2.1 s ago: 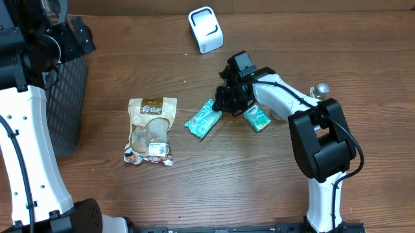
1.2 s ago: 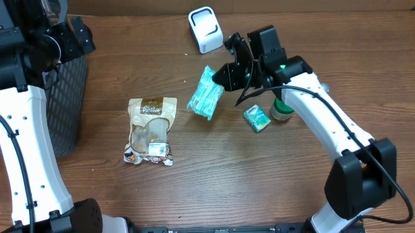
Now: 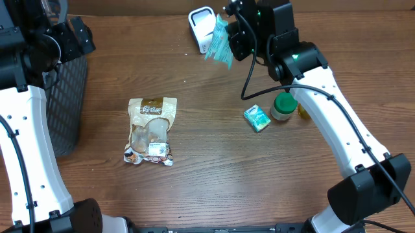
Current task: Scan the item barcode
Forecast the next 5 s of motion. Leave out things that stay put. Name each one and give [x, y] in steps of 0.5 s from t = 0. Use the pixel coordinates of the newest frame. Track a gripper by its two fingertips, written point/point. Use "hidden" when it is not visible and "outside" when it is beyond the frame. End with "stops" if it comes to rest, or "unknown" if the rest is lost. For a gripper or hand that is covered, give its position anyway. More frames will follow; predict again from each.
teal wipes packet: [221, 42] [218, 28] [214, 13] [211, 11] [209, 16] [224, 49] [234, 110] [240, 120] stops
robot's right gripper: [228, 26]/[228, 26] outside [210, 1]/[210, 1] [209, 11]/[209, 11] [211, 17]/[211, 17] [231, 38]/[231, 38] [240, 95]/[240, 95] [234, 96]/[262, 91] [212, 99]/[239, 98] [176, 112]/[203, 109] [160, 114]/[186, 113]

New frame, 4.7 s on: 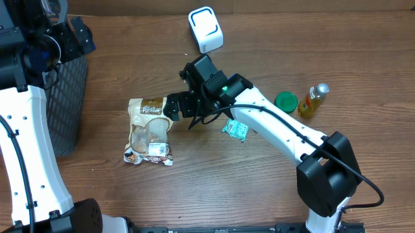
beige and brown snack pouch: [150, 131] [150, 131] [150, 131] [163, 126] [184, 119] [189, 121] stops
robot's right gripper: [166, 113]/[194, 109] [155, 127]/[177, 124] [156, 133]/[174, 129] [167, 131]/[182, 128] [196, 118]/[211, 117] [192, 125]/[212, 126] [182, 135]/[203, 136] [193, 113]/[220, 114] [200, 101]/[226, 101] [202, 106]/[228, 106] [190, 113]/[215, 110]

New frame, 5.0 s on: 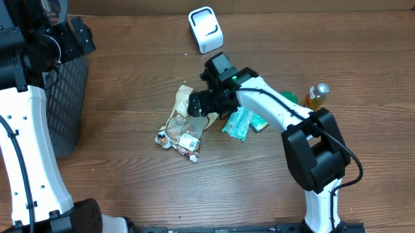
beige and brown snack pouch: [189, 123] [186, 124] [183, 124] [180, 125] [180, 125] [180, 125] [180, 125] [183, 126] [184, 127] [188, 125] [199, 121]
robot's right gripper: [190, 113]/[215, 110] [185, 122]/[210, 117] [190, 120]/[214, 115] [187, 124]/[206, 119] [190, 112]/[195, 112] [187, 116]/[188, 115] [197, 121]/[197, 121] [217, 112]/[217, 112] [188, 116]/[188, 116] [185, 129]/[185, 129] [203, 107]/[209, 106]

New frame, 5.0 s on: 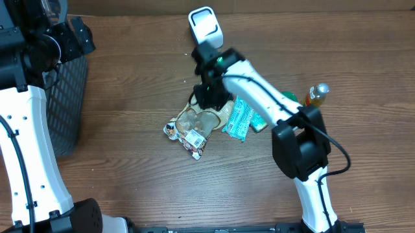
robot's left gripper: [53, 49]/[89, 33] [53, 49]/[89, 33] [53, 49]/[89, 33] [53, 49]/[89, 33] [53, 49]/[89, 33] [53, 49]/[89, 33] [53, 49]/[89, 33] [50, 42]/[87, 27] [91, 69]/[111, 59] [161, 90]/[161, 90] [171, 106]/[171, 106]
robot's right gripper: [203, 107]/[209, 106] [210, 98]/[228, 97] [205, 99]/[233, 96] [204, 98]/[232, 95] [204, 98]/[233, 95] [204, 98]/[232, 95] [204, 98]/[232, 95] [204, 98]/[232, 95] [195, 95]/[222, 94] [203, 95]/[228, 97] [228, 119]/[234, 119]

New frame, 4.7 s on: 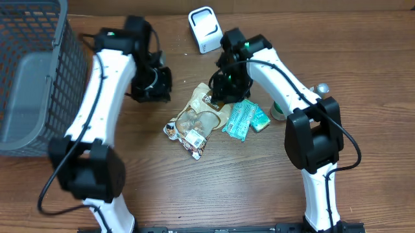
teal wipes packet: [240, 120] [246, 119] [253, 118] stops
beige and brown snack pouch: [199, 121] [200, 120] [201, 120] [202, 119] [200, 117] [200, 116] [202, 115] stops
small teal tissue pack: [257, 118] [262, 119] [267, 120] stops
robot's left gripper: [170, 101]/[170, 101] [168, 107]/[168, 107] [176, 126]/[176, 126] [183, 136]/[183, 136] [181, 139]/[181, 139] [181, 137]/[181, 137] [181, 137]/[181, 137] [180, 137]/[180, 137] [177, 137]/[177, 137] [182, 117]/[182, 117] [184, 127]/[184, 127]
robot's right gripper: [214, 104]/[223, 105] [236, 117]/[244, 117] [217, 102]/[237, 102] [212, 103]/[232, 101] [204, 113]/[222, 112] [197, 120]/[213, 120] [204, 100]/[229, 94] [196, 94]/[220, 85] [192, 90]/[214, 79] [202, 87]/[202, 87] [195, 96]/[210, 90]

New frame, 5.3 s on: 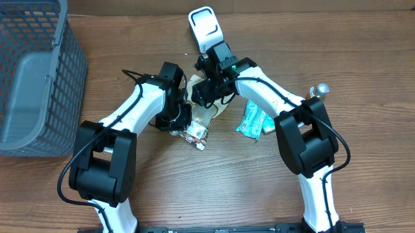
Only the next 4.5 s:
beige and brown snack pouch: [200, 112] [199, 111] [198, 111] [198, 112] [197, 115] [198, 116] [199, 115] [196, 116] [192, 118] [190, 119]
robot's left gripper: [185, 128]/[185, 128] [180, 127]/[181, 127] [180, 127]/[180, 127] [176, 127]/[176, 127] [173, 130]/[173, 130] [172, 130]/[172, 130] [173, 129]/[173, 129] [173, 129]/[173, 129] [171, 131]/[171, 131] [171, 127]/[171, 127]
robot's right gripper: [194, 99]/[211, 92] [193, 99]/[214, 90] [194, 103]/[216, 95] [192, 108]/[214, 103] [184, 117]/[202, 116] [183, 116]/[201, 119] [192, 94]/[215, 93] [194, 106]/[218, 103] [183, 119]/[196, 118] [187, 117]/[188, 117]

